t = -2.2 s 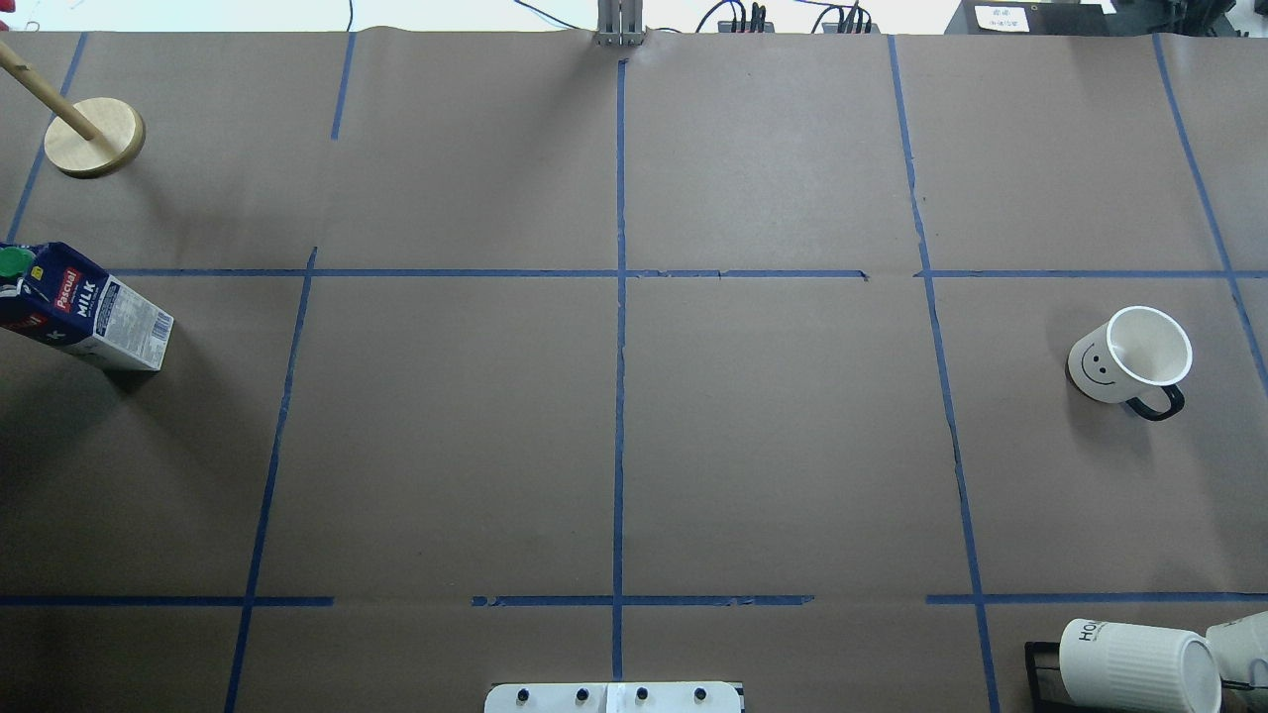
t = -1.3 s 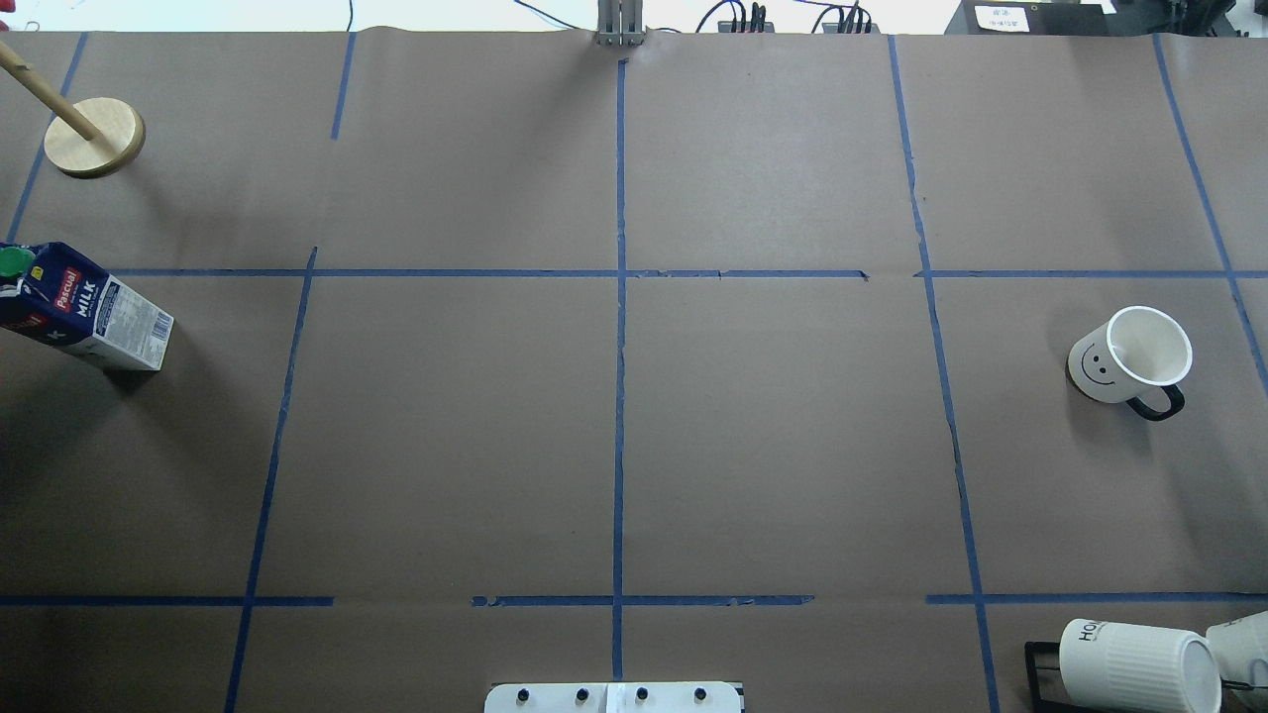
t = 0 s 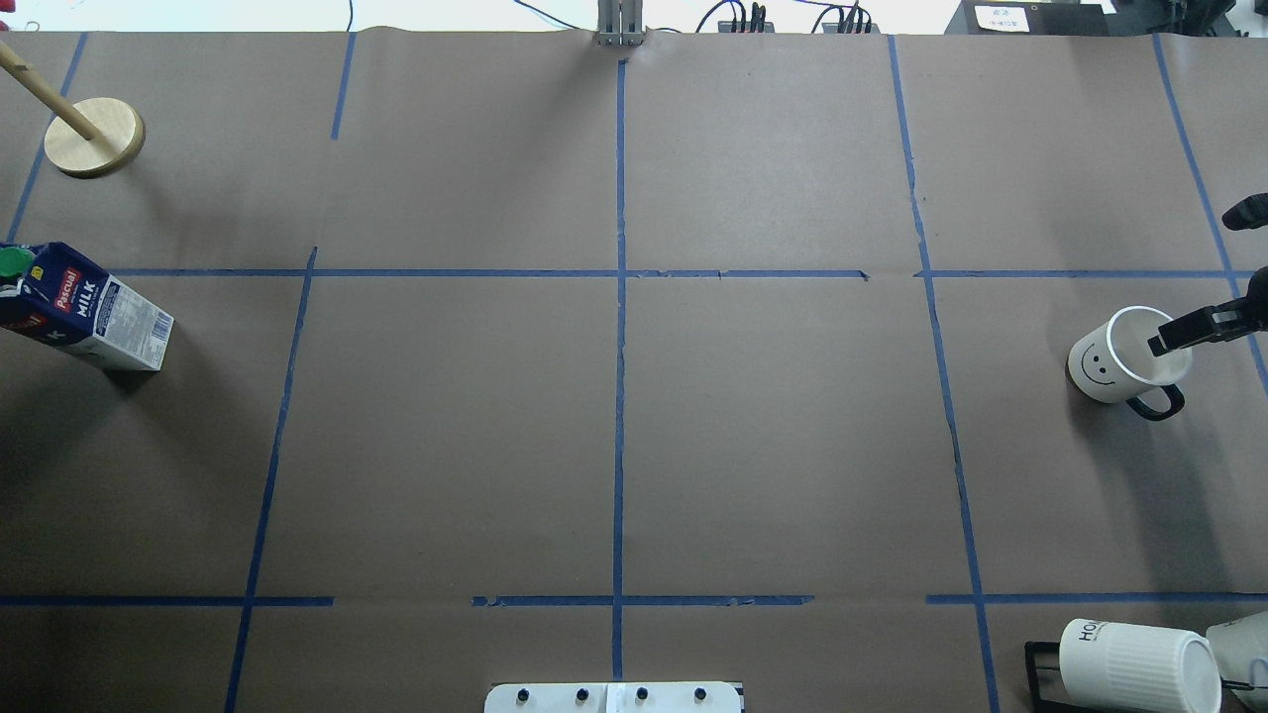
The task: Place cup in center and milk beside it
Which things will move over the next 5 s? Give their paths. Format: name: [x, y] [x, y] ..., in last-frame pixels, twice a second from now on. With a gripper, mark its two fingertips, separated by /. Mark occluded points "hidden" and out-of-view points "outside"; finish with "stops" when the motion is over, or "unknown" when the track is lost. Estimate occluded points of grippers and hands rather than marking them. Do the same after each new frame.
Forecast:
white mug with black handle: [1131, 358] [1131, 358] [1131, 358] [1114, 353] [1031, 302] [840, 263] [696, 274] [655, 298] stops
robot's right gripper: [1153, 348]/[1218, 334] [1136, 363]/[1201, 347] [1122, 358]/[1159, 348] [1129, 348]/[1132, 347] [1067, 296]/[1070, 296] [868, 262]/[871, 262] [714, 288]/[717, 289] [690, 311]/[693, 311] [675, 310]/[698, 315] [672, 230]/[744, 247] [825, 142]/[906, 151]

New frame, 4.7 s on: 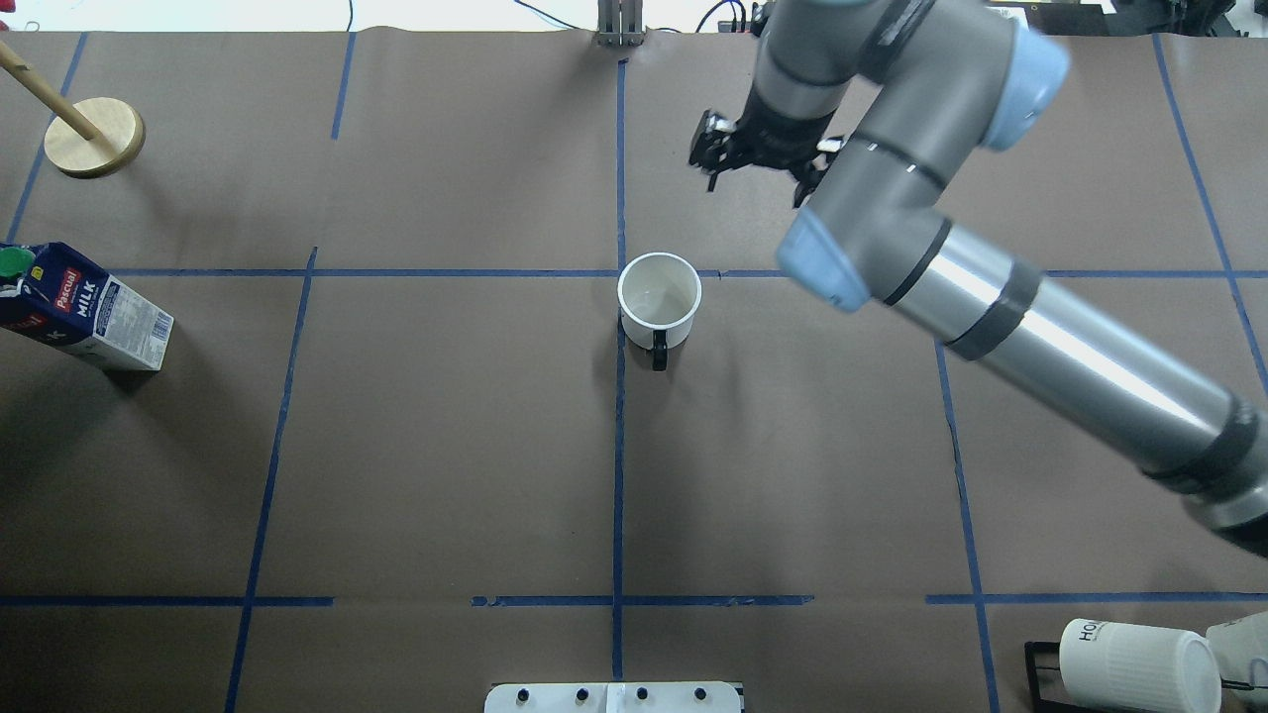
blue and white milk carton: [83, 307] [83, 307] [83, 307] [83, 307] [83, 307] [83, 307] [83, 307] [92, 296] [119, 260] [273, 240] [460, 247]
robot's left gripper: outside outside outside outside outside outside/[33, 229] outside/[52, 270] outside/[66, 289] [53, 255]/[87, 258] [198, 187]/[236, 187] [455, 201]/[493, 199]
robot's right gripper: [719, 186]/[796, 200] [959, 124]/[1041, 125] [1258, 196]/outside outside outside stops

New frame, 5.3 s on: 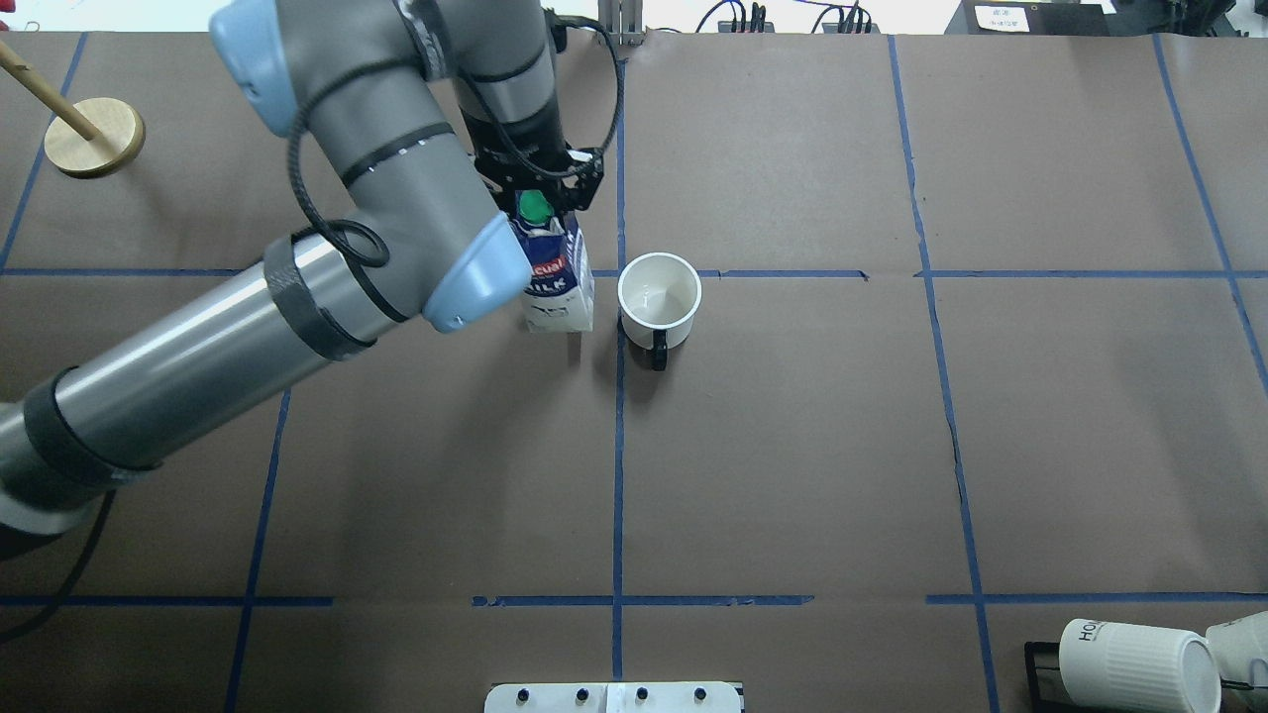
blue and white milk carton: [549, 261] [571, 289] stops
robot's left gripper: [523, 234]/[560, 233] [549, 264]/[587, 264] [516, 235]/[597, 234] [404, 162]/[493, 166] [82, 137]/[165, 159] outside outside outside stops

